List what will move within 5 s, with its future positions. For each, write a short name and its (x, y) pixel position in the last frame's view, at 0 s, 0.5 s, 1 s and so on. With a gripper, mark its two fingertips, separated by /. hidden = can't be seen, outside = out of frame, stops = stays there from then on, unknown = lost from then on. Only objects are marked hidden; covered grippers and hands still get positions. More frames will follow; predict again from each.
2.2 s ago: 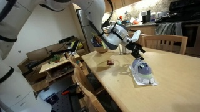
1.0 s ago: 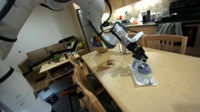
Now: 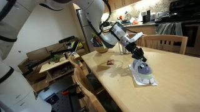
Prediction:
gripper: (146, 61)/(145, 61) (147, 59)/(147, 59) (147, 59)/(147, 59) (145, 58)/(143, 62) (145, 57)/(141, 62) (145, 59)/(144, 61) (144, 60)/(144, 60) (145, 59)/(145, 59) (147, 58)/(147, 58) stops

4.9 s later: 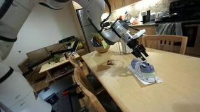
gripper: (147, 56)/(145, 60) (146, 57)/(145, 58) (144, 58)/(144, 58) (144, 61)/(144, 62) (147, 60)/(147, 60) (147, 61)/(147, 61) (145, 61)/(145, 61) stops

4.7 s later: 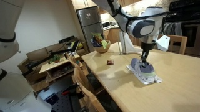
gripper: (144, 62)/(144, 62) (146, 62)/(146, 62) (145, 62)/(145, 62) (144, 61)/(144, 61) (145, 61)/(145, 61) (147, 61)/(147, 61) (146, 62)/(146, 62) (144, 62)/(144, 62) (143, 61)/(143, 61) (138, 63)/(138, 63) (136, 65)/(136, 65)

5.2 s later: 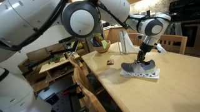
purple and white sneaker: (141, 68) (140, 67) (139, 67) (139, 67) (137, 67) (137, 67) (136, 67) (133, 67) (130, 67) (128, 68) (128, 68)
white paper towel sheet: (141, 72) (140, 72) (139, 71) (139, 71) (138, 71) (138, 71) (137, 71) (133, 71) (130, 72) stops
gripper: (137, 64)/(137, 64) (135, 61)/(135, 61) (132, 64)/(132, 64) (132, 63)/(132, 63) (131, 58)/(131, 58) (130, 56)/(130, 56) (127, 59)/(127, 59) (124, 59)/(124, 59) (122, 56)/(122, 56) (123, 56)/(124, 56) (128, 62)/(129, 63)

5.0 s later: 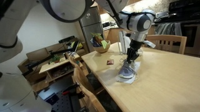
purple and white sneaker: (128, 68) (128, 68) (127, 67) (126, 65) (125, 65) (124, 64) (122, 64) stops
white paper towel sheet: (128, 72) (128, 72) (128, 72) (127, 70) (125, 69) (124, 68) (122, 68) stops
gripper: (128, 62)/(129, 63) (126, 64)/(129, 68) (126, 65)/(129, 69) (125, 64)/(128, 67) (125, 61)/(127, 64) (124, 60)/(127, 64) (121, 60)/(122, 64) (122, 58)/(123, 63) (127, 55)/(126, 61) (122, 61)/(121, 67) (121, 65)/(122, 71)

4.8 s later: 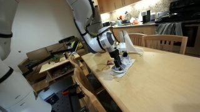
gripper: (121, 64)/(121, 70) (121, 64)/(122, 69) (121, 64)/(122, 69) (120, 63)/(122, 67) (119, 58)/(122, 61) (119, 56)/(121, 59) (119, 57)/(120, 58) (120, 57)/(120, 57) (122, 57)/(122, 57) (125, 50)/(125, 50) (126, 38)/(126, 38)

